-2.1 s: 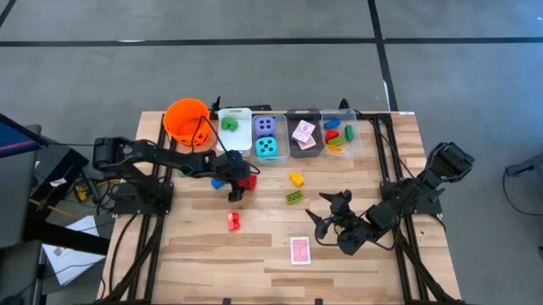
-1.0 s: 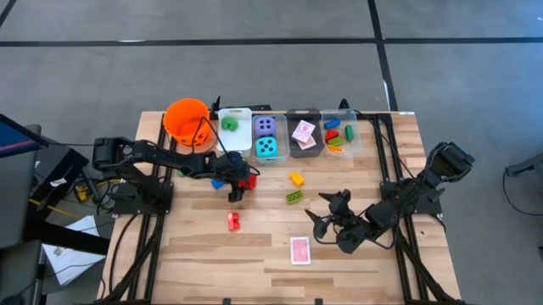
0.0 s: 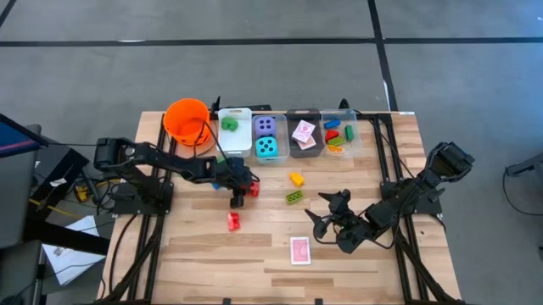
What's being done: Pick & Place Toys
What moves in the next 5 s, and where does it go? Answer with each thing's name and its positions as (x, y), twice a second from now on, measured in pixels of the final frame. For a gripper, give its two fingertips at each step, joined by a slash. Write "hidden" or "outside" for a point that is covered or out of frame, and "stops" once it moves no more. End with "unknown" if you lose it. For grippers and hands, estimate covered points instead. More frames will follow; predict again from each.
long red toy block: (248, 188) (248, 190) (248, 193) (247, 198) (246, 201) (247, 193) (246, 180) (228, 132) (236, 134) stops
robot's left gripper: (253, 186)/(253, 192) (254, 186)/(254, 197) (253, 176)/(253, 196) (252, 181)/(252, 201) (252, 196)/(248, 215) (253, 192)/(251, 208) (254, 172)/(255, 188) (230, 117)/(239, 131) (234, 115)/(244, 128) (243, 123)/(251, 141) (245, 187)/(241, 207)

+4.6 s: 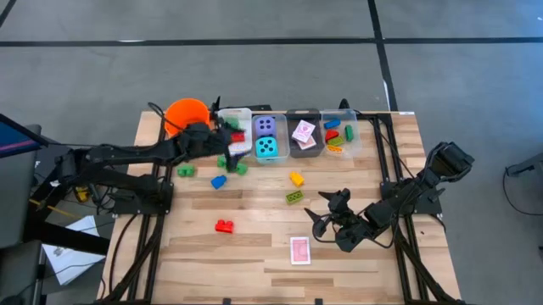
small red toy block: (224, 226) (224, 226) (224, 226) (226, 228) (227, 229) (229, 230) (241, 202) (246, 159) (238, 134) (242, 146) (242, 146)
robot's left gripper: (247, 133)/(253, 151) (244, 192)/(240, 213) (232, 204)/(229, 224) (228, 214)/(225, 233) (226, 222)/(223, 235) (226, 227)/(225, 234) (243, 203)/(243, 209) (244, 157)/(247, 163) (233, 132)/(237, 138) (236, 135)/(243, 148) (204, 155)/(212, 170)

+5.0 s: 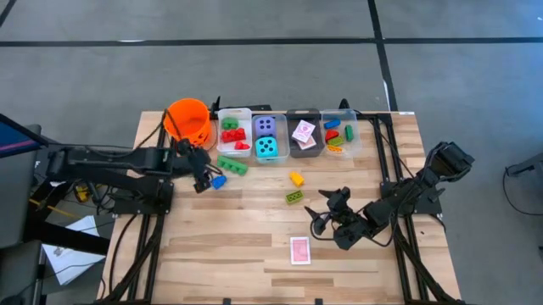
short green toy block: hidden hidden hidden (185, 172) (185, 173) (184, 176) (184, 183) (184, 187) stops
robot's left gripper: (204, 155)/(212, 170) (200, 154)/(213, 163) (188, 170)/(200, 175) (182, 165)/(194, 171) (184, 166)/(194, 174) (183, 171)/(193, 179) (193, 182)/(194, 182) (204, 179)/(204, 180) (192, 176)/(200, 181) (176, 180)/(190, 187) (182, 188)/(196, 194)

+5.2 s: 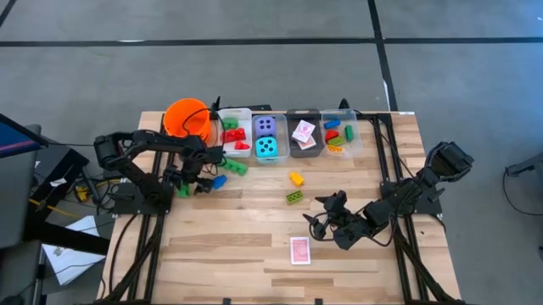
short green toy block: (183, 189) (208, 195) (232, 200) (255, 207) (267, 213) (267, 213) (267, 214) (267, 216) (267, 218) (268, 206) (257, 159)
robot's left gripper: (179, 191)/(193, 196) (184, 197)/(198, 203) (204, 204)/(214, 211) (252, 209)/(257, 217) (260, 202)/(259, 214) (268, 198)/(263, 212) (270, 202)/(263, 213) (272, 208)/(263, 218) (271, 209)/(262, 219) (270, 207)/(265, 215) (257, 148)/(257, 157)
robot's right gripper: (303, 214)/(315, 199) (303, 214)/(315, 199) (303, 214)/(315, 198) (303, 214)/(315, 198) (303, 213)/(315, 197) (303, 208)/(315, 193) (301, 199)/(315, 185) (302, 203)/(315, 188) stops

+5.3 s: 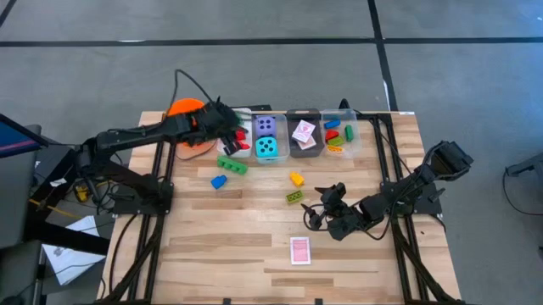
short green toy block: (237, 118) (243, 138) stops
long green toy block: (232, 165) (232, 165) (232, 165) (232, 165) (232, 165) (233, 167) (233, 173) (246, 181) (242, 138) (232, 119) (232, 138)
robot's left gripper: (232, 122)/(237, 130) (234, 130)/(239, 140) (238, 154)/(238, 167) (234, 162)/(234, 175) (236, 159)/(236, 172) (235, 162)/(235, 174) (238, 171)/(237, 182) (246, 183)/(246, 190) (249, 135)/(252, 141) (233, 113)/(241, 120) (236, 118)/(248, 132)

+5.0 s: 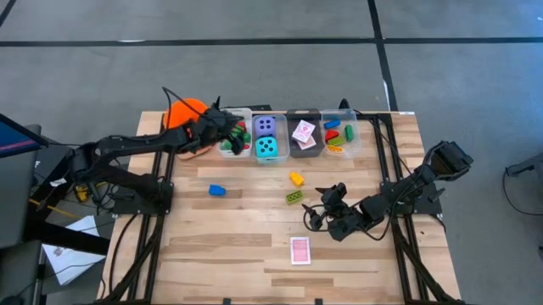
robot's left gripper: (236, 118)/(248, 132) (239, 179)/(237, 197) (225, 179)/(222, 197) (219, 184)/(217, 202) (217, 181)/(217, 198) (217, 183)/(217, 198) (217, 184)/(217, 197) (221, 187)/(221, 195) (235, 187)/(235, 188) (234, 182)/(235, 189) (223, 180)/(227, 195)

